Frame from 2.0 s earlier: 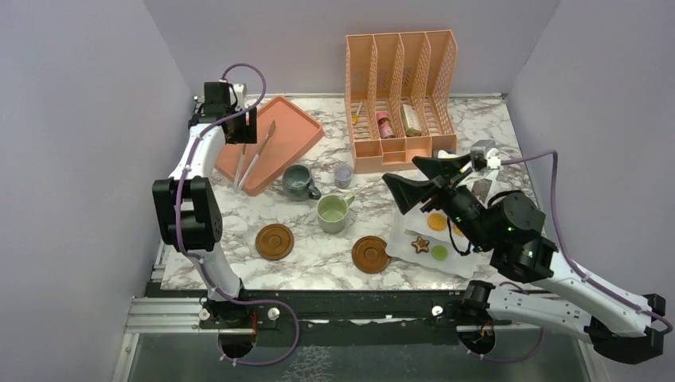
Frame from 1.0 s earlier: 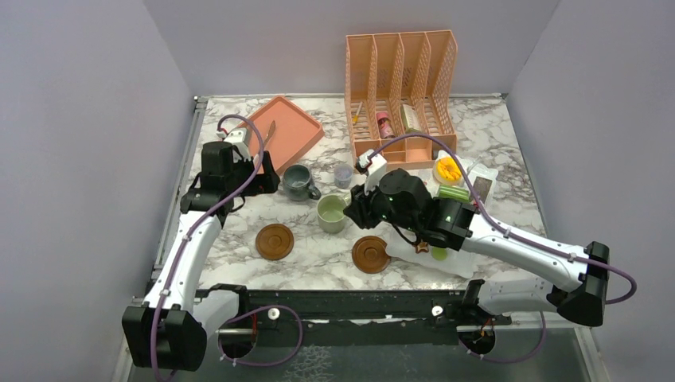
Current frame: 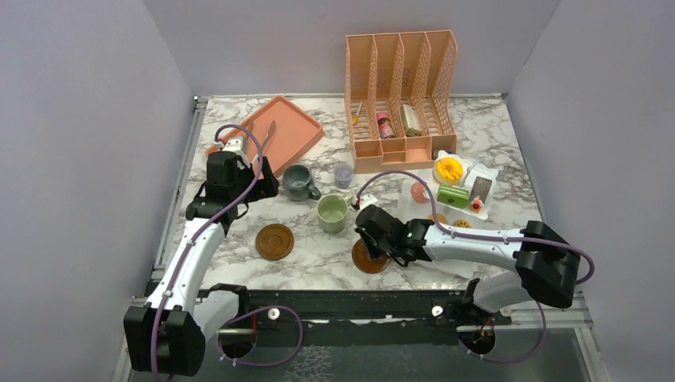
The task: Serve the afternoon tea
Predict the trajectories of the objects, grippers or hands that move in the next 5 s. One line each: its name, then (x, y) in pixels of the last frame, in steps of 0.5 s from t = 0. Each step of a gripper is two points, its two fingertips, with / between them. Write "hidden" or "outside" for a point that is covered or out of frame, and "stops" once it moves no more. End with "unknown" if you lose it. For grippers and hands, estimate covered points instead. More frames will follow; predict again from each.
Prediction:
light green mug: (333, 212) (333, 212) (333, 212) (333, 212) (333, 212) (333, 212) (333, 212) (333, 212) hidden (333, 212) (347, 229)
brown wooden coaster: (370, 254) (366, 252) (359, 250) stops
robot's right gripper: (365, 245)/(365, 245) (365, 248)/(366, 248) (353, 244)/(353, 243) (349, 240)/(349, 240) (339, 227)/(342, 225) (326, 216)/(335, 207) (313, 218)/(321, 207) (312, 220)/(319, 211) (315, 218)/(317, 216) (321, 216)/(322, 215) (335, 230)/(336, 229)

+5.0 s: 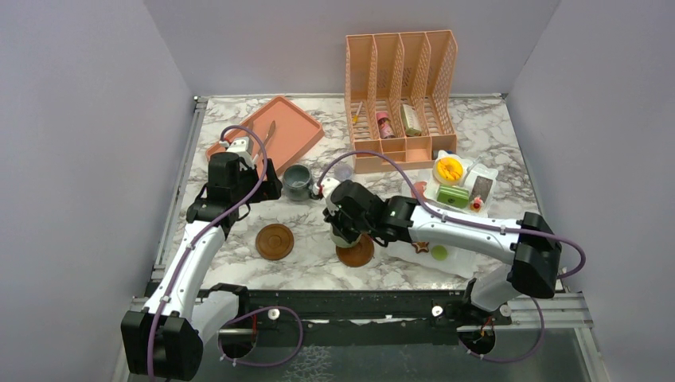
light green mug: (347, 229) (353, 242) (353, 243) (353, 243) (353, 243) (353, 243) (353, 243) hidden hidden hidden (360, 221)
brown wooden coaster: (354, 248) (354, 248) (354, 248) (354, 248) (354, 248) (354, 248) (354, 248) (357, 239) (359, 230) stops
robot's right gripper: (335, 231)/(336, 230) (341, 246)/(341, 245) (341, 246)/(342, 245) (344, 245)/(345, 244) (345, 253)/(351, 247) (344, 251)/(350, 246) (342, 249)/(347, 243) (342, 240)/(347, 235) (346, 224)/(351, 220) stops

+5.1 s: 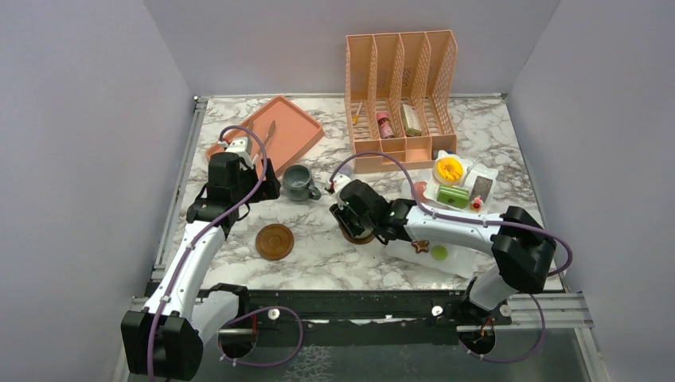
dark grey-green mug: (299, 183) (299, 183) (299, 183) (299, 183) (298, 182) (288, 195) (280, 214) (278, 222) (277, 230) (282, 221) (289, 210)
robot's left gripper: (250, 186)/(279, 183) (260, 183)/(281, 180) (283, 173)/(294, 171) (284, 178)/(290, 178) (285, 183)/(285, 183) (272, 186)/(272, 186) (263, 212)/(263, 212) (262, 223)/(262, 223) (259, 230)/(261, 230) (263, 224)/(263, 224) (276, 209)/(276, 209)
robot's right gripper: (340, 226)/(348, 219) (333, 213)/(357, 192) (341, 216)/(363, 193) (342, 218)/(364, 195) (341, 218)/(364, 194) (343, 220)/(365, 196) (343, 221)/(364, 198) (344, 221)/(365, 197) (345, 220)/(367, 195) (341, 222)/(361, 197) (313, 224)/(323, 208)

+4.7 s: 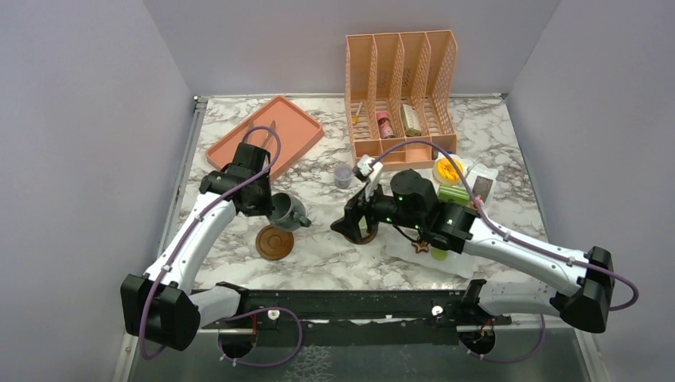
dark grey-green mug: (287, 211) (291, 209) (293, 210) (299, 217) (307, 201) (317, 189) (322, 188) (323, 190) (326, 189) (331, 187) (335, 186)
brown wooden coaster: (274, 242) (274, 242) (274, 242) (274, 242) (274, 242) (274, 242) (274, 242) (288, 242) (307, 243) (314, 245) (318, 248)
robot's left gripper: (270, 212)/(270, 212) (278, 207)/(278, 207) (279, 208)/(279, 208) (276, 205)/(291, 204) (266, 192)/(287, 185) (251, 228)/(262, 218) (251, 238)/(262, 229) (266, 236)/(276, 229) (291, 235)/(300, 230) (302, 229)/(311, 223) (313, 234)/(323, 230)
robot's right gripper: (331, 225)/(347, 203) (303, 230)/(312, 214) (299, 228)/(308, 216) (306, 228)/(310, 223) (319, 216)/(323, 211) (330, 203)/(334, 199) (334, 205)/(338, 200) (334, 206)/(339, 201) (338, 207)/(342, 202) (343, 204)/(347, 199) (346, 203)/(351, 199)

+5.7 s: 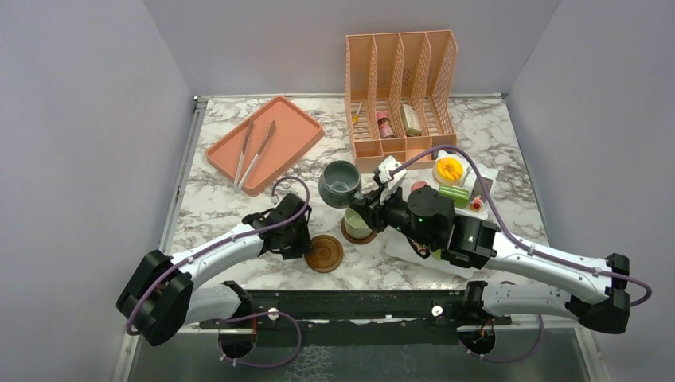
light green mug: (360, 221) (360, 221) (360, 221) (360, 221) (361, 219) (363, 213) (365, 205) stops
dark grey-green mug: (341, 185) (345, 180) (349, 179) (351, 178) (356, 171) (363, 163) (371, 157) (374, 157) (380, 176) (373, 210) (358, 232)
brown wooden coaster: (360, 227) (360, 227) (360, 227) (360, 227) (361, 227) (362, 221) (364, 214) stops
brown wooden coaster: (324, 253) (335, 253) (344, 259) (344, 259) (344, 259) (353, 255) (362, 249) (363, 246) (360, 246) (352, 245) (347, 247)
robot's left gripper: (303, 254)/(313, 251) (317, 253)/(325, 250) (328, 246)/(334, 243) (324, 249)/(337, 247) (325, 248)/(341, 249) (339, 239)/(348, 240) (346, 233)/(353, 233) (346, 232)/(353, 232) (337, 236)/(345, 236) (326, 246)/(335, 246) (303, 213)/(318, 208)
robot's right gripper: (352, 202)/(357, 197) (356, 198)/(361, 194) (361, 197)/(366, 193) (363, 196)/(369, 192) (367, 191)/(372, 187) (372, 181)/(378, 178) (381, 177)/(387, 173) (384, 177)/(390, 173) (390, 193)/(396, 190) (385, 225)/(390, 220) (370, 244)/(374, 240)

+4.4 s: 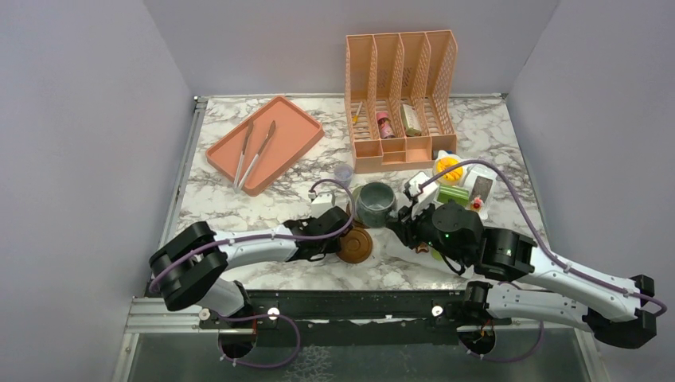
dark grey-green mug: (376, 205) (361, 230) (348, 240) (345, 241) (347, 242) (347, 242) (350, 241) (352, 241) (354, 242) stops
robot's left gripper: (329, 243)/(336, 243) (307, 223)/(322, 219) (306, 208)/(321, 203) (313, 224)/(326, 220) (314, 232)/(323, 230) (322, 239)/(325, 238) (333, 242)/(336, 241) (335, 244)/(338, 244) (330, 235)/(335, 234) (336, 234)/(341, 233) (317, 187)/(333, 187)
robot's right gripper: (388, 219)/(393, 215) (372, 241)/(377, 237) (359, 249)/(363, 245) (355, 249)/(360, 245) (357, 250)/(364, 243) (360, 250)/(364, 245) (360, 249)/(366, 244) (366, 247)/(379, 237) (358, 234)/(381, 214) (357, 222)/(382, 201) (360, 210)/(387, 191)

